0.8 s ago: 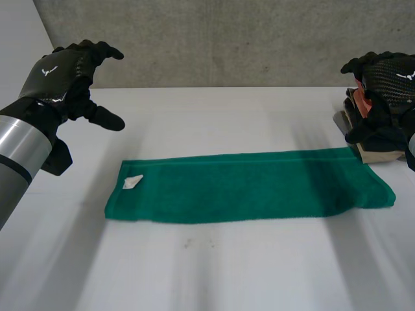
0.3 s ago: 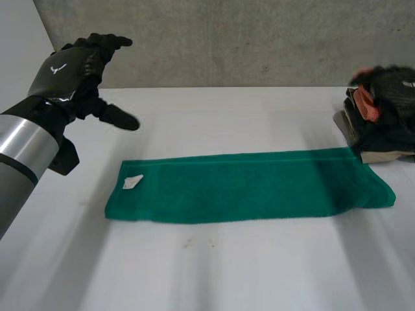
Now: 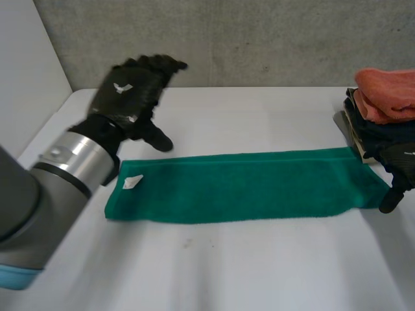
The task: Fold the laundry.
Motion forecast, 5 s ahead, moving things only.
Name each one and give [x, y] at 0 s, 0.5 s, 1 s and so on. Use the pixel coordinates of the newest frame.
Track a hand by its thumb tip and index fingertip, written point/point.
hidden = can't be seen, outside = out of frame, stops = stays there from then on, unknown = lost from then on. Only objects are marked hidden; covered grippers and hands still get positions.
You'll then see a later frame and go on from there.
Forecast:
green towel: [250, 186] [250, 186] [242, 188] [213, 190] [196, 191] [197, 194] [200, 200] [202, 205] stops
left robot hand: [169, 148]/[186, 66] [196, 181]/[220, 111] [144, 149]/[158, 73] [115, 143]/[124, 69] [156, 182]/[170, 120] [174, 199]/[192, 143] [155, 189]/[168, 131] [136, 178]/[145, 119] [173, 217]/[179, 162] [179, 176]/[197, 112] [191, 174]/[223, 106]
right robot hand: [383, 209]/[365, 156] [379, 210]/[365, 174] [337, 168]/[318, 138] [216, 176]/[200, 155] [213, 216]/[195, 182] [237, 232]/[214, 191] [201, 232]/[179, 200] [166, 232]/[144, 209] [218, 221]/[198, 178] [238, 221]/[213, 166] [230, 224]/[207, 176]

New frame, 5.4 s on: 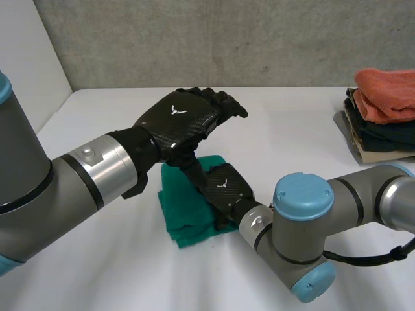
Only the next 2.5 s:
green towel: [200, 200] [200, 197] [263, 97] [391, 54] [399, 83] [391, 87]
left robot hand: [204, 185]/[246, 115] [200, 185]/[243, 117] [172, 154]/[208, 81] [176, 156]/[213, 84] [178, 160]/[213, 90] [185, 161]/[222, 89]
right robot hand: [219, 227]/[198, 188] [217, 220]/[198, 188] [276, 93]/[257, 62] outside outside outside

